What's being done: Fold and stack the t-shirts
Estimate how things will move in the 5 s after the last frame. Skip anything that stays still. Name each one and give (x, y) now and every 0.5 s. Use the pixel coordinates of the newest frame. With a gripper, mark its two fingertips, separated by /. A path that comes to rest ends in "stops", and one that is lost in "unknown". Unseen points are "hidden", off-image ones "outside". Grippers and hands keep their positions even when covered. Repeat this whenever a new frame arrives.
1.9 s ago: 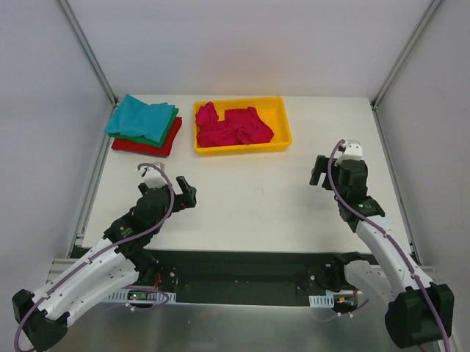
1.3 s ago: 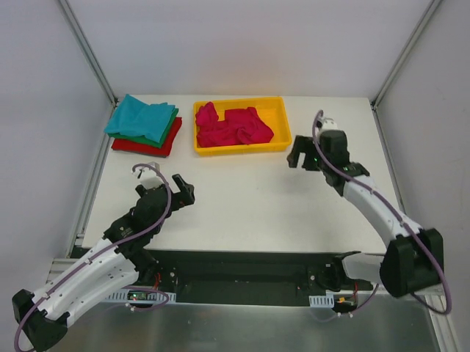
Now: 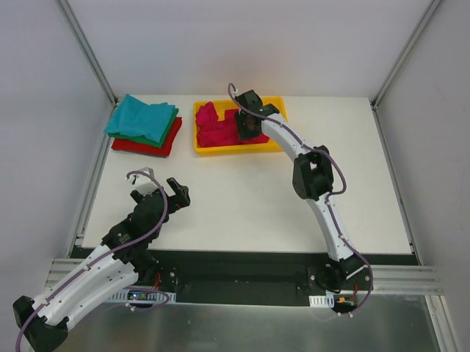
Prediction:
magenta t-shirt: (232, 128) (230, 116) (232, 136) (236, 164) (261, 184) (269, 188) (269, 188) (268, 188) (261, 190) (269, 174) (253, 203)
robot's left gripper: (161, 194)/(185, 187) (164, 195)/(188, 188) (173, 199)/(196, 193) (173, 202)/(196, 195) (170, 205)/(194, 196) (187, 189)/(205, 181) (201, 188)/(215, 182) (211, 182)/(212, 182) (198, 170)/(199, 170) (147, 148)/(147, 147) (128, 138)/(128, 138)
robot's right gripper: (241, 139)/(247, 138) (240, 112)/(240, 112) (250, 80)/(251, 80) (252, 113)/(253, 113) (325, 200)/(343, 208) (296, 190)/(320, 189) (267, 184)/(286, 179) (279, 184)/(284, 183) (313, 170)/(313, 170) (385, 148)/(385, 148) (409, 140)/(409, 140)

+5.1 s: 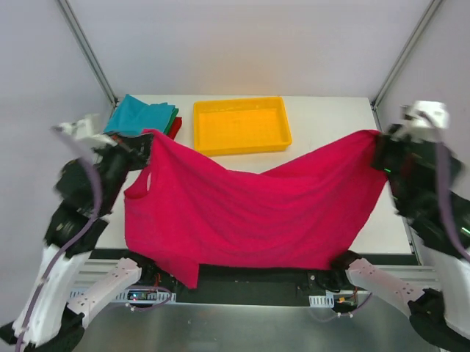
magenta t-shirt: (248, 211) (253, 215) (253, 216) (253, 216) (253, 216) (253, 216) (253, 216) (253, 213) (254, 204) (254, 193) (254, 193)
yellow plastic tray: (242, 125) (242, 125) (242, 125) (242, 124) (245, 117) (249, 112) stops
robot's left gripper: (151, 132)/(152, 132) (166, 175)/(191, 168) (192, 171)/(215, 165) (213, 161)/(234, 154) (221, 138)/(240, 129) (238, 137)/(256, 127) (232, 147)/(252, 141) (199, 189)/(221, 184) (198, 167)/(219, 159) (186, 173)/(209, 165) (185, 217)/(207, 209)
robot's right gripper: (378, 134)/(378, 134) (321, 164)/(347, 164) (296, 176)/(320, 178) (293, 175)/(316, 178) (299, 175)/(322, 180) (303, 170)/(325, 176) (307, 178)/(330, 185) (309, 197)/(332, 203) (309, 170)/(332, 176) (318, 170)/(341, 176) (310, 202)/(332, 211)

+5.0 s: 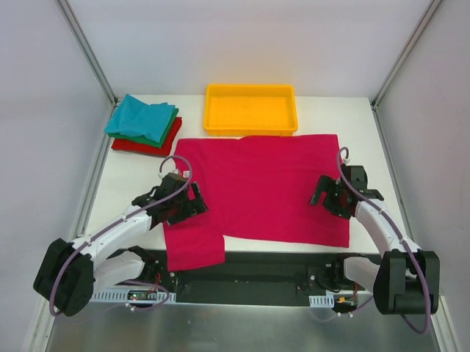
magenta t-shirt: (254, 193) (258, 183) (258, 183) (258, 183) (258, 183) (258, 183) (261, 182) (261, 181) (262, 178) (262, 170) (238, 161)
robot's left gripper: (185, 217)/(207, 209) (189, 196)/(210, 187) (175, 200)/(196, 188) (170, 246)/(187, 236) (174, 248)/(184, 242) (182, 241)/(183, 241) (196, 211)/(197, 211) (199, 206)/(200, 205) (196, 204)/(197, 204) (190, 187)/(191, 187) (129, 116)/(130, 116)
robot's right gripper: (310, 202)/(332, 212) (312, 189)/(334, 199) (322, 181)/(345, 192) (326, 189)/(348, 201) (327, 191)/(349, 204) (327, 192)/(349, 204) (338, 208)/(359, 225) (334, 222)/(349, 236) (340, 220)/(343, 223) (342, 203)/(342, 203) (386, 143)/(386, 143)

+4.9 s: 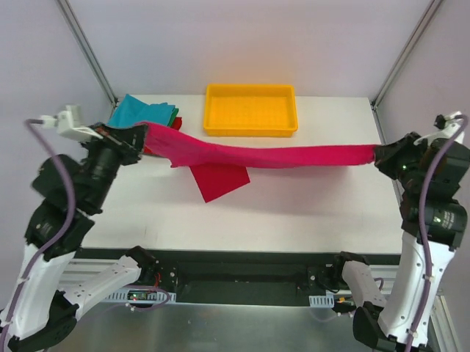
magenta t-shirt: (244, 158) (203, 186) (230, 204) (255, 206) (257, 204) (256, 208) (257, 216) stops
robot's left gripper: (144, 123)/(145, 123) outside (152, 63)/(152, 63) (199, 118)/(199, 118) (199, 119)/(199, 119) (186, 140)/(186, 140) (184, 174)/(185, 174) (179, 199)/(180, 199) (181, 204)/(181, 204) (192, 167)/(193, 167) (191, 168)/(191, 168)
robot's right gripper: (378, 148)/(378, 148) (422, 154)/(422, 154) (380, 152)/(380, 152) (345, 155)/(345, 155) (343, 150)/(343, 150) (344, 158)/(344, 158) (344, 163)/(345, 163) (346, 173)/(349, 175) (336, 173)/(360, 181) (257, 194)/(279, 190) (202, 196)/(222, 192)

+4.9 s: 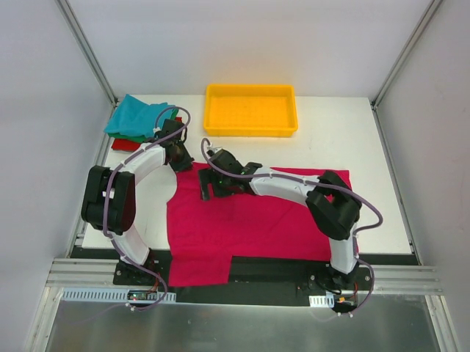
magenta t-shirt: (257, 217) (257, 217) (257, 217) (257, 217) (257, 217) (257, 218) (257, 218) (257, 218) (255, 212) (255, 200) (256, 199)
robot's left gripper: (191, 168)/(191, 168) (192, 167)/(193, 167) (191, 171)/(191, 171) (184, 184)/(184, 183) (182, 208)/(182, 208) (175, 223)/(187, 214) (175, 195)/(194, 180) (190, 171)/(210, 159) (185, 167)/(204, 155) (187, 155)/(206, 142) (181, 156)/(203, 145)
robot's right gripper: (203, 197)/(223, 192) (203, 194)/(216, 192) (214, 192)/(214, 192) (216, 197)/(216, 197) (222, 217)/(223, 217) (224, 231)/(235, 225) (255, 193)/(279, 190) (307, 171)/(328, 180) (315, 164)/(332, 176) (315, 155)/(332, 167) (328, 158)/(348, 170)

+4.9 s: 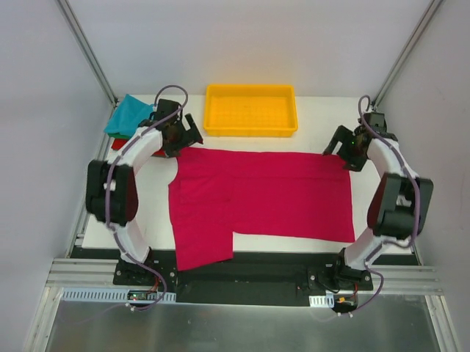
magenta t-shirt: (256, 199) (256, 199) (256, 199) (256, 199) (256, 199) (256, 199) (258, 197) (258, 197) (259, 195) (260, 193) (259, 190)
robot's left gripper: (181, 153)/(202, 142) (176, 230)/(199, 223) (175, 263)/(187, 260) (177, 269)/(186, 267) (182, 268)/(182, 268) (194, 258)/(194, 258) (199, 237)/(199, 237) (199, 229)/(200, 229) (200, 217)/(201, 217) (198, 206)/(198, 206) (193, 184)/(194, 184)
robot's right gripper: (324, 155)/(343, 167) (328, 185)/(349, 198) (329, 188)/(351, 201) (331, 188)/(353, 201) (330, 191)/(352, 204) (331, 196)/(353, 210) (332, 218)/(349, 238) (331, 225)/(346, 245) (336, 227)/(345, 237) (341, 231)/(341, 231) (338, 212)/(338, 212)

